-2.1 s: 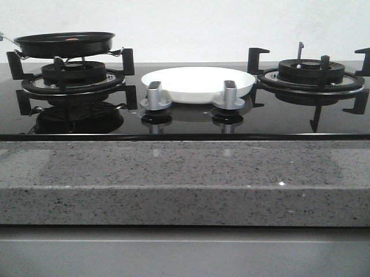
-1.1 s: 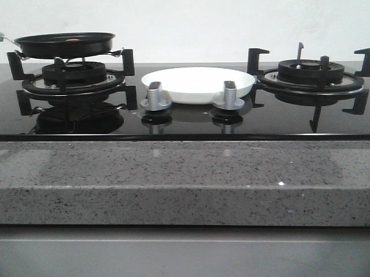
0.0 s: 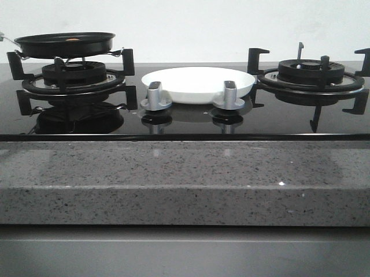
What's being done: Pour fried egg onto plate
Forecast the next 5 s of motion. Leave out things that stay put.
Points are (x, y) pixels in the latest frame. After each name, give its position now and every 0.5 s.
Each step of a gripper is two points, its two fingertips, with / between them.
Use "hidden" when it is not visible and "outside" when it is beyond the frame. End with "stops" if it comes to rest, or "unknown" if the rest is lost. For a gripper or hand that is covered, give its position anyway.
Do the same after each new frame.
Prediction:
white plate: (198, 85) (198, 85) (198, 85) (198, 85) (198, 85) (198, 85) (198, 85) (197, 82) (195, 73) stops
robot's right gripper: outside outside outside outside (306, 3)/outside (251, 43)/(277, 43) (240, 66)/(261, 66) (238, 77)/(256, 77) (241, 68)/(243, 68) (244, 28)/(245, 28) (245, 28)/(247, 29)

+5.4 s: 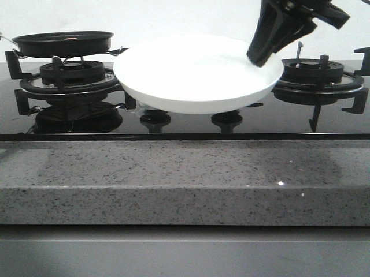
small black frying pan: (64, 44) (64, 44) (64, 44) (64, 44) (64, 44) (64, 43) (66, 40) hidden hidden (160, 3) (175, 5)
fried egg: (71, 42) (71, 42) (71, 42) (71, 42) (71, 42) (71, 41) (72, 38) hidden hidden (152, 10) (163, 13)

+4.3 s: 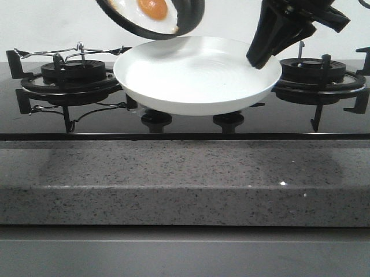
small black frying pan: (148, 3) (175, 2) (175, 8) (168, 10) (169, 7) (160, 3) (102, 0) (65, 20) (63, 38) (64, 42) (65, 44)
fried egg: (143, 9) (164, 10) (162, 16) (155, 17) (170, 53) (183, 82) stops

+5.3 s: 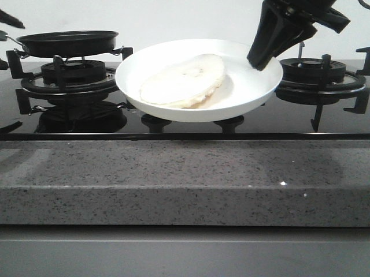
white plate: (199, 80) (199, 80) (199, 80) (199, 80) (199, 80) (199, 80) (197, 76) (195, 65) (194, 78) (194, 84) (194, 85)
fried egg: (183, 81) (183, 81) (183, 81) (183, 81) (183, 81) (183, 81) (182, 78) (184, 67) (184, 79) (184, 83) (184, 83)
robot's right gripper: (260, 58)/(261, 58) (260, 58)/(261, 58) (260, 58)/(261, 58) (260, 58)/(261, 58) (260, 58)/(261, 58) (260, 58)/(261, 58) (258, 54)/(260, 55) (248, 45)/(249, 45) (246, 67)/(248, 68) (246, 57)/(258, 61) (271, 17)/(271, 17)

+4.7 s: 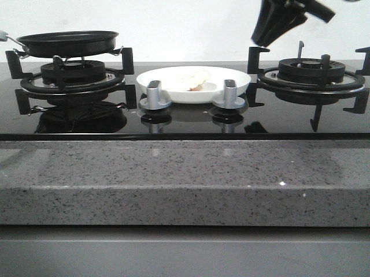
robot's right gripper: (261, 38)/(268, 41) outside outside outside outside outside outside outside outside outside outside

